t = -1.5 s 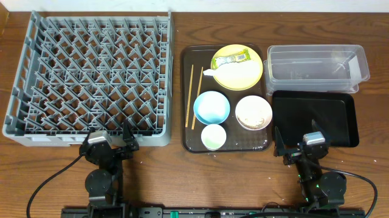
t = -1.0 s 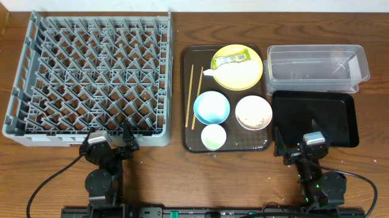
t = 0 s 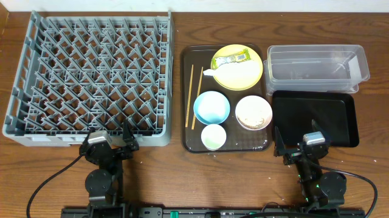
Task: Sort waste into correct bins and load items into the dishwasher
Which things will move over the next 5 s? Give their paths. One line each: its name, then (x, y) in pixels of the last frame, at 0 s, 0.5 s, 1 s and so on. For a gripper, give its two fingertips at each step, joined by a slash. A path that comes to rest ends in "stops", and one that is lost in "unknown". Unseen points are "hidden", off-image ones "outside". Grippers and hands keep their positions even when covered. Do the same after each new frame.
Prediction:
robot's left gripper: (95, 128)/(125, 122) (95, 128)/(125, 122) (95, 128)/(125, 122) (95, 128)/(125, 122) (95, 128)/(125, 122) (95, 128)/(125, 122) (95, 128)/(125, 122) (93, 126)/(123, 120) (80, 118)/(115, 111) (74, 109)/(110, 101) (75, 106)/(111, 98)
robot's right gripper: (277, 127)/(311, 121) (277, 127)/(311, 121) (277, 127)/(311, 121) (277, 127)/(311, 121) (277, 127)/(311, 121) (277, 127)/(311, 121) (276, 128)/(309, 120) (274, 128)/(308, 119) (279, 115)/(315, 103) (276, 94)/(312, 81) (261, 62)/(294, 46)

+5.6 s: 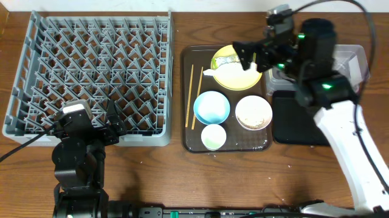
green snack wrapper: (232, 59) (232, 59) (231, 59) (230, 61) (232, 58) (255, 17) (291, 48) (301, 53) (292, 62) (289, 71) (289, 71)
white paper napkin: (234, 70) (234, 70) (234, 70) (233, 71) (230, 68) (243, 47) (289, 54) (297, 66) (310, 73) stops
robot's right gripper: (233, 43)/(262, 34) (223, 30)/(252, 37) (224, 48)/(241, 61) (225, 55)/(239, 70) (232, 64)/(232, 64) (259, 28)/(259, 28) (306, 42)/(306, 42) (314, 52)/(318, 57) (291, 30)/(313, 44) (259, 36)/(283, 44) (199, 61)/(219, 60)

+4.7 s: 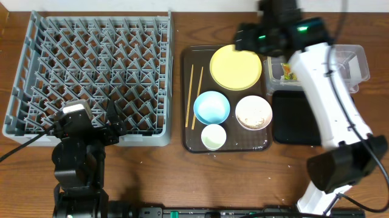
pale pink bowl: (253, 113) (253, 113) (253, 113) (253, 113) (253, 113) (254, 116) (255, 121) (255, 121) (257, 118) (273, 116) (289, 120)
rice food scraps: (254, 115) (254, 115) (254, 115) (254, 115) (254, 115) (255, 119) (255, 123) (256, 123) (258, 121) (273, 119) (289, 124)
robot's right gripper: (228, 43)/(252, 46) (194, 70)/(211, 68) (191, 83)/(205, 81) (197, 86)/(210, 84) (227, 95)/(240, 94) (233, 118)/(243, 117) (239, 126)/(239, 126) (239, 126)/(239, 126) (240, 123)/(240, 123) (254, 116)/(254, 116) (279, 114)/(279, 114)

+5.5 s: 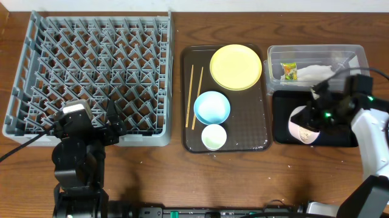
pale pink bowl: (305, 125) (313, 120) (319, 110) (327, 102) (333, 104) (328, 104) (320, 101) (291, 97) (256, 107) (250, 126) (249, 122)
rice food scraps: (306, 130) (314, 131) (316, 130) (316, 128) stops
robot's right gripper: (293, 118)/(293, 118) (308, 115)/(308, 115) (315, 105)/(315, 105) (322, 100)/(322, 100) (336, 101)/(336, 101) (334, 100)/(334, 100) (316, 98)/(316, 98) (281, 95)/(281, 95) (240, 108)/(240, 108) (232, 126)/(232, 126) (228, 125)/(237, 125)

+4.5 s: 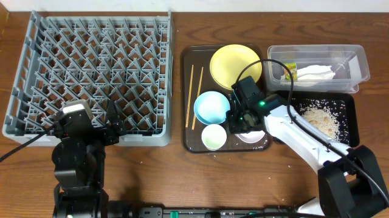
white cup: (213, 137) (213, 137) (213, 137) (213, 137) (212, 137) (211, 138) (215, 110) (209, 85) (195, 82) (184, 90) (176, 100)
robot's left gripper: (76, 109)/(112, 101) (76, 109)/(112, 101) (76, 109)/(112, 101) (76, 109)/(112, 101) (76, 109)/(112, 101) (77, 111)/(113, 103) (103, 108)/(132, 102) (162, 95)/(171, 85) (176, 109)/(177, 93) stops
robot's right gripper: (232, 126)/(232, 126) (228, 125)/(237, 125) (223, 111)/(234, 111) (215, 129)/(228, 127) (220, 131)/(231, 130) (221, 136)/(221, 136) (224, 119)/(224, 119) (225, 82)/(225, 82) (204, 81)/(204, 81) (195, 88)/(195, 88) (183, 98)/(183, 98)

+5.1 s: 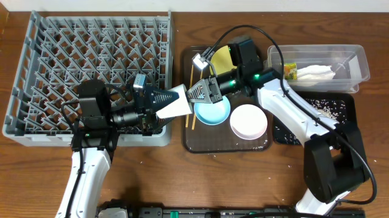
white cup: (174, 102) (176, 103) (177, 102) (174, 97) (166, 87) (146, 85) (139, 107) (143, 113) (146, 119) (148, 123) (149, 124)
robot's left gripper: (177, 111)/(178, 96) (177, 112)/(178, 98) (177, 110)/(178, 100) (176, 105)/(177, 96) (163, 93)/(165, 84) (134, 95)/(145, 82) (128, 114)/(146, 105) (135, 121)/(154, 116) (136, 118)/(155, 112) (137, 123)/(155, 117) (134, 124)/(158, 117)
robot's right gripper: (183, 98)/(183, 98) (183, 102)/(183, 102) (183, 102)/(183, 102) (189, 97)/(188, 96) (220, 75)/(225, 78) (239, 82)/(262, 83) (250, 86)/(277, 87) (251, 88)/(279, 89) stops

